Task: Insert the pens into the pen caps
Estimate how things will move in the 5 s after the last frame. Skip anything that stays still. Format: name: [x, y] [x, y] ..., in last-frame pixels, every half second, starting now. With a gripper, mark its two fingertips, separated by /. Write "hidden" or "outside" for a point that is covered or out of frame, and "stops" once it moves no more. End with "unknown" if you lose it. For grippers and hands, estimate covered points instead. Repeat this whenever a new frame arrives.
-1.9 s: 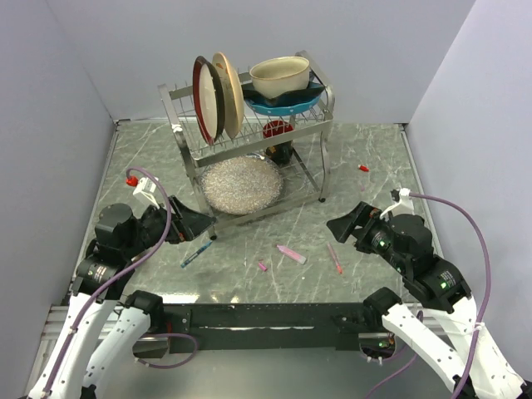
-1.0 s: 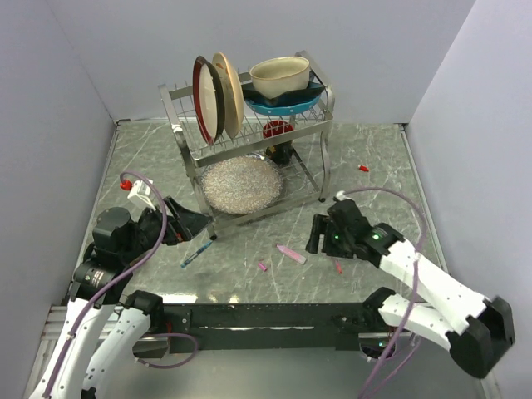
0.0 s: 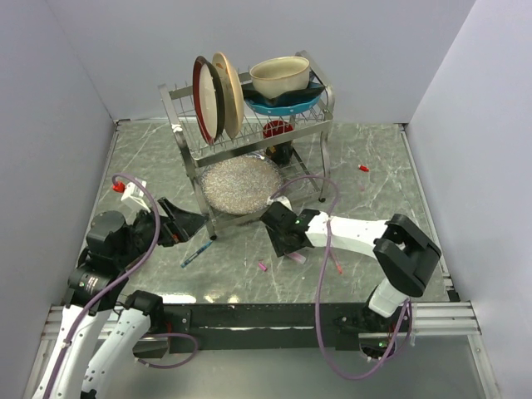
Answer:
thick pink highlighter: [292, 254] [289, 257] [289, 258] [276, 245] [269, 246] [268, 246] [253, 240] [238, 233] [225, 229] [218, 228] [211, 226]
robot's left gripper: [189, 221]/[207, 216] [189, 223]/[207, 219] [208, 248]/[220, 241] [241, 257]/[253, 254] [265, 247]/[276, 246] [270, 245]/[274, 245] [265, 248]/[266, 248] [239, 240]/[241, 241] [228, 237]/[230, 238] [220, 234]/[222, 235] [216, 234]/[218, 235]
robot's right gripper: [281, 250]/[294, 245] [282, 250]/[288, 247] [285, 248]/[291, 247] [274, 230]/[280, 232] [269, 231]/[274, 233] [266, 229]/[272, 231] [276, 215]/[290, 223] [350, 201]/[359, 216] [368, 201]/[377, 211] [369, 219]/[368, 236] [369, 232]/[364, 249]

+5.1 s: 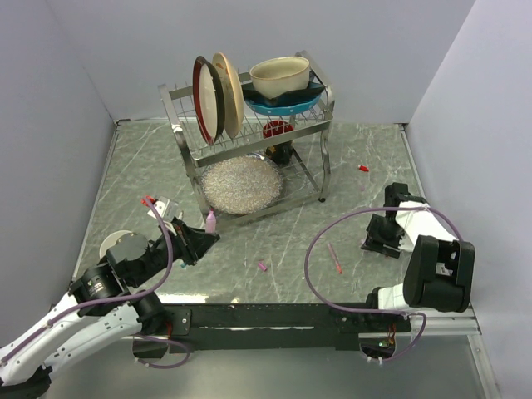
thick pink highlighter: [210, 226] [210, 226] [211, 227] [220, 230] [255, 246] [266, 247] [266, 248] [264, 252] [260, 250] [254, 245] [247, 253]
lilac highlighter cap: [366, 244] [365, 243] [365, 240] [371, 226] [314, 223] [285, 219] [274, 230] [268, 239] [263, 238] [257, 230] [251, 239]
robot's left gripper: [216, 234]/[218, 234] [215, 233]/[217, 234] [216, 233]/[217, 234] [226, 238]/[228, 239] [261, 256]/[262, 256] [270, 257]/[271, 257] [269, 255]/[271, 256] [267, 259]/[268, 259] [262, 265]/[264, 265] [255, 254]/[256, 255] [252, 266]/[252, 268]
robot's right gripper: [370, 232]/[365, 249] [369, 238]/[365, 254] [367, 243]/[367, 248] [371, 222]/[374, 228] [307, 220]/[311, 224] [282, 212]/[287, 216] [273, 221]/[278, 225] [268, 231]/[273, 233] [262, 241]/[267, 243] [250, 244]/[269, 250] [253, 226]/[270, 221]

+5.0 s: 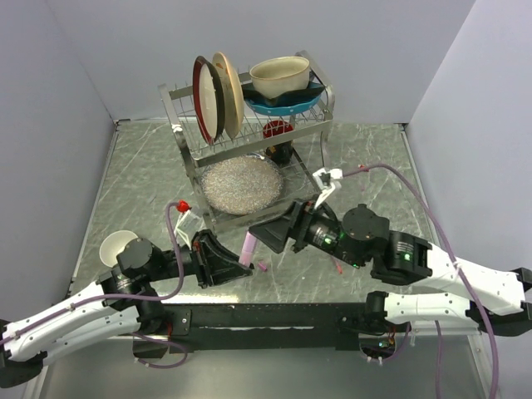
thick pink highlighter: [247, 254] [246, 263] [249, 267] [248, 267] [237, 243] [239, 243] [276, 247] [291, 269] stops
lilac highlighter cap: [250, 239] [250, 248] [252, 253] [251, 254] [237, 227] [241, 227] [278, 226] [290, 254] stops
robot's left gripper: [253, 267]/[252, 269] [252, 272]/[251, 274] [254, 276]/[254, 278] [253, 277]/[253, 279] [247, 254]/[247, 256] [249, 257]/[249, 259] [241, 248]/[249, 263] [204, 234]/[223, 238] [194, 233]/[214, 235] stops
robot's right gripper: [251, 226]/[268, 221] [242, 236]/[245, 234] [242, 245]/[244, 242] [238, 244]/[241, 242] [248, 235]/[262, 231] [232, 233]/[237, 231] [273, 218]/[276, 218] [288, 253]/[293, 253] [285, 251]/[292, 252] [299, 236]/[312, 247] [331, 237]/[333, 253]

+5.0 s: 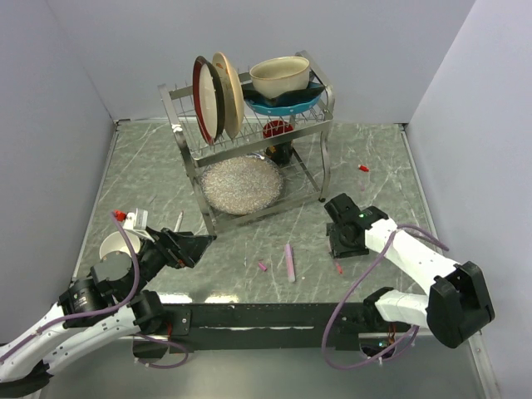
thin orange-pink pen: [335, 259] [335, 259] [336, 258] [334, 256] [307, 245] [284, 236] [281, 238] [277, 240] [274, 239] [274, 239] [248, 238]
robot's left gripper: [192, 233]/[211, 235] [192, 233]/[211, 235] [191, 233]/[210, 235] [199, 232]/[219, 237] [250, 244]/[266, 252] [269, 250]/[279, 257] [273, 253]/[282, 260] [269, 254]/[280, 260] [269, 253]/[278, 258] [274, 255]/[275, 255] [249, 251]/[249, 252]
robot's right gripper: [330, 236]/[333, 253] [336, 244]/[338, 260] [335, 252]/[336, 263] [339, 254]/[339, 254] [298, 235]/[298, 235] [281, 237]/[281, 237] [279, 239]/[279, 239] [276, 242]/[276, 242] [273, 242]/[273, 242] [271, 236]/[276, 237] [339, 186]/[349, 195]

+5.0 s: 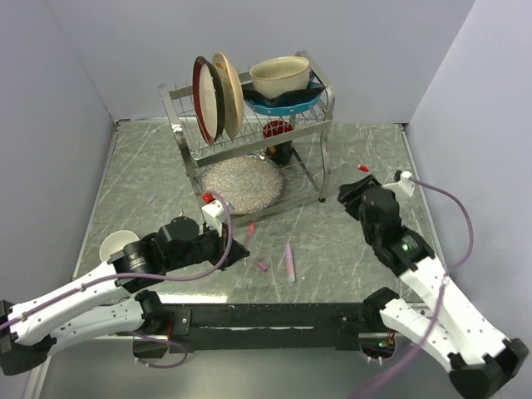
thin orange-pink pen: [248, 238] [237, 238] [239, 238] [236, 236] [233, 235] [233, 237] [240, 245] stops
translucent pink pen cap: hidden [362, 186] [362, 186] [362, 187] [362, 196] [336, 213] [279, 216] [254, 217] [249, 220] [247, 222] [247, 226]
robot's left gripper: [247, 251]/[247, 251] [238, 249]/[238, 249] [238, 249]/[239, 249] [237, 247]/[237, 247] [235, 246]/[235, 246] [236, 250]/[236, 250] [242, 257]/[242, 258] [247, 256]/[247, 256] stops
robot's right gripper: [343, 186]/[353, 196] [371, 168]/[381, 174] [359, 174]/[368, 177] [358, 182]/[365, 184] [364, 188]/[364, 188] [331, 208]/[331, 208] [270, 209]/[270, 209] [256, 204]/[256, 204] [251, 209]/[251, 209] [247, 213]/[247, 213] [248, 217]/[248, 217]

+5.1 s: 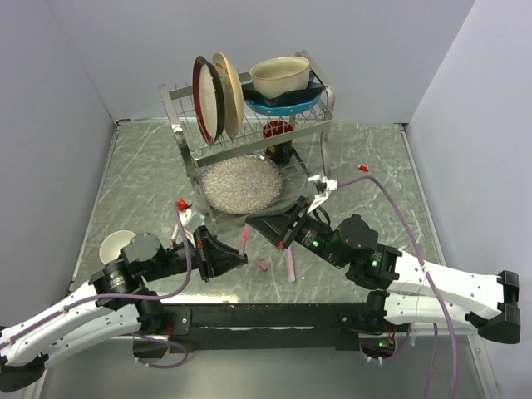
thin orange-pink pen: [243, 244] [244, 244] [244, 244] [244, 243] [244, 242] [244, 242] [244, 242] [245, 246] [247, 252] stops
translucent pink pen cap: [247, 227] [248, 221] [247, 223] [248, 224] [249, 224] [249, 223] [247, 222] [249, 226] [252, 232] [255, 237] [251, 241]
robot's right gripper: [249, 216]/[249, 216] [250, 208]/[250, 208] [248, 211]/[248, 211] [251, 216]/[251, 216] [251, 214]/[251, 214] [250, 210]/[250, 210] [249, 209]/[249, 209] [247, 213]/[247, 213] [252, 226]/[252, 226] [256, 229]/[256, 229] [253, 232]/[253, 232]

